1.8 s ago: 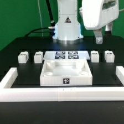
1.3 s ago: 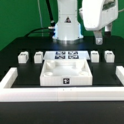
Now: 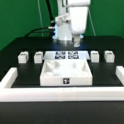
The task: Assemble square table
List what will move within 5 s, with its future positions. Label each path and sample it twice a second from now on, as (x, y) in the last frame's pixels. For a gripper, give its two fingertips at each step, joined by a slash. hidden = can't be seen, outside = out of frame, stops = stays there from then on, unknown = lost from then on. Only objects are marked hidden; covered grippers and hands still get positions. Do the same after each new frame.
white square tabletop: (66, 72) (66, 72) (65, 73) (64, 73) (67, 74) (84, 77) (95, 78) (97, 78) (98, 78) stops
gripper: (74, 47)/(72, 44) (60, 67)/(60, 61) (61, 68)/(62, 64) (62, 66)/(62, 65) (61, 66)/(62, 65) (77, 70)/(77, 69) (88, 71)/(87, 70) (89, 71)/(89, 70) (90, 75)/(88, 67) (89, 75)/(88, 67) (94, 60)/(96, 54)

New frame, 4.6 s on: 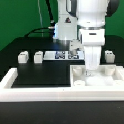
white table leg with tags: (109, 56) (109, 56) (109, 56) (109, 56) (109, 56) (109, 56) (109, 56) (109, 56) (109, 56) (110, 57) (109, 45)
gripper: (89, 75)/(88, 67) (97, 56)/(99, 50) (107, 51)/(116, 47) (105, 50)/(119, 48) (105, 50)/(121, 49) (105, 53)/(121, 52) (104, 54)/(121, 55) (105, 54)/(121, 55) (103, 56)/(119, 57) (108, 56)/(114, 57) (108, 53)/(115, 53)

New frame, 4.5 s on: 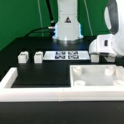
white table leg with tags: (110, 57) (109, 45) (110, 36) (113, 36) (121, 39) (121, 43) (120, 47) (117, 50) (115, 54) (119, 60) (120, 67)
gripper: (108, 56)/(114, 57) (108, 53)/(115, 53) (103, 31)/(111, 32) (108, 35)/(117, 35) (118, 34)/outside (118, 42)/outside (115, 40)/outside (113, 41)/outside (110, 45)/(121, 44) (114, 55)/outside (116, 60)/outside

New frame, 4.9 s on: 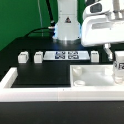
white table leg with tags: (120, 67) (121, 70) (121, 72) (121, 72) (121, 72) (121, 72) (120, 72) (119, 72) (118, 72) (119, 72) (120, 72)
gripper: (115, 60)/outside (116, 64)/outside (116, 65)/outside (111, 65)/outside (109, 65)/outside (111, 63)/outside (106, 65)/outside (113, 64)/outside (114, 64)/outside (116, 63)/(121, 66) (114, 62)/outside

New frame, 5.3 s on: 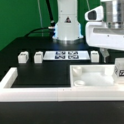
gripper: (110, 63)/outside (109, 65)/outside (114, 64)/outside (115, 63)/outside (119, 63)/outside (112, 63)/outside (109, 66)/outside (114, 65)/outside (116, 64)/outside (115, 65)/(120, 68) (111, 65)/outside

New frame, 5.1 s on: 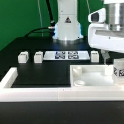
gripper: (110, 65)/outside (108, 65)/outside (114, 65)/outside (115, 64)/outside (117, 65)/(121, 69) (115, 66)/outside (110, 67)/outside (107, 69)/outside (114, 68)/outside (117, 67)/(123, 71) (118, 66)/(121, 73)

